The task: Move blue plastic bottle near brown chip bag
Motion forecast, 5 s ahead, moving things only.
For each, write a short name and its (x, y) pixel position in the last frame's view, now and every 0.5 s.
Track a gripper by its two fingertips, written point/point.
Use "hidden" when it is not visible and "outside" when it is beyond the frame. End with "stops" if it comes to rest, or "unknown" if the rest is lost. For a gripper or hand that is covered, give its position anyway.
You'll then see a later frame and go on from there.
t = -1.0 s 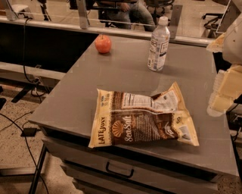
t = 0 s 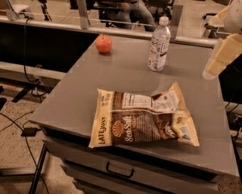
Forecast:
clear plastic water bottle: (158, 46) (158, 46) (158, 46) (158, 46) (158, 46) (157, 46) (158, 46) (156, 48) (147, 57) (144, 62) (139, 67)
robot gripper: (206, 77)/(209, 23) (191, 64)/(197, 23) (176, 52)/(185, 23) (163, 44)/(173, 25) (154, 44)/(162, 31) (148, 45)/(153, 37) (149, 44)/(154, 36) (147, 46)/(152, 38) (138, 58)/(142, 48) (135, 62)/(139, 52) (130, 68)/(136, 57)

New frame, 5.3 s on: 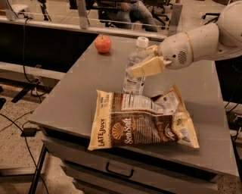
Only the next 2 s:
clear plastic water bottle: (136, 71) (134, 73) (132, 77) stops
robot gripper: (127, 72)/(133, 61) (129, 76)/(132, 59) (135, 87)/(130, 54) (150, 86)/(146, 51) (165, 85)/(162, 47)

